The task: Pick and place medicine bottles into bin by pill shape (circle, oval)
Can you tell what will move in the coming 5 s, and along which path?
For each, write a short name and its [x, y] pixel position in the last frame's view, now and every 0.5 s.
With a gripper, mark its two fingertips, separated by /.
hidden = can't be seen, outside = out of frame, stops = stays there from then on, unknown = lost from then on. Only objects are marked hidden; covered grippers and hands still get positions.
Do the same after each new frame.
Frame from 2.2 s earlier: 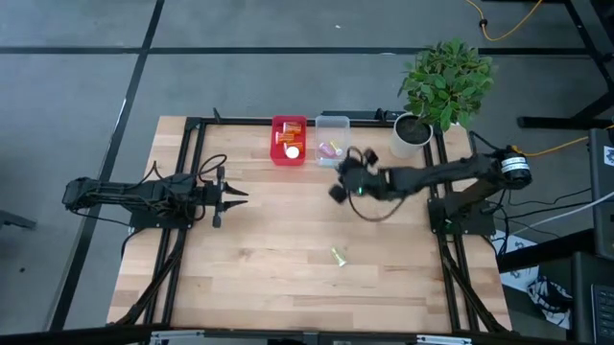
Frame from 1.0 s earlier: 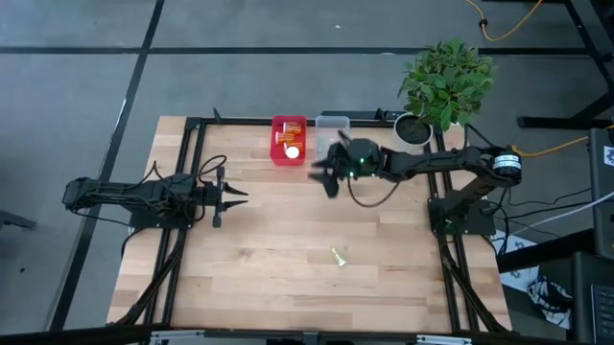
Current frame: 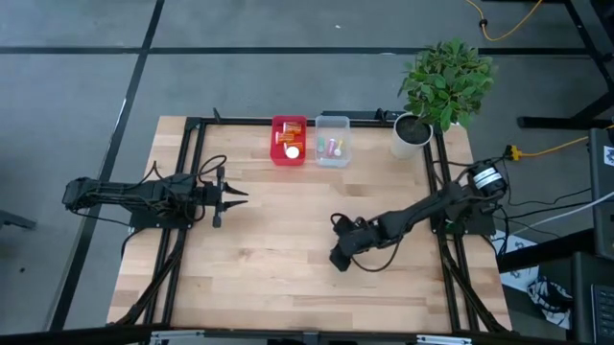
robot's right gripper: [332, 252]/[339, 242] [338, 256]/[345, 247] [343, 256]/[348, 248] [341, 250]/[344, 244] [325, 197]/[328, 191] [327, 141]/[332, 136] [323, 138]/[332, 131] [318, 170]/[323, 158] [317, 181]/[322, 170] [321, 215]/[319, 203] [352, 221]/[349, 209]

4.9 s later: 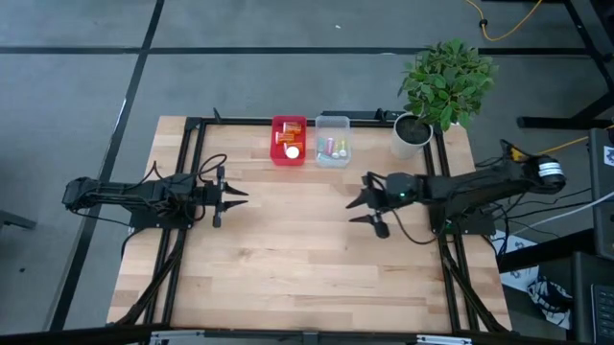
robot's right gripper: [349, 221]/[346, 208] [363, 225]/[359, 213] [367, 230]/[361, 218] [366, 230]/[361, 218] [374, 231]/[368, 220] [392, 230]/[385, 218] [409, 231]/[400, 219] [402, 235]/[394, 224] [398, 231]/[390, 219] stops

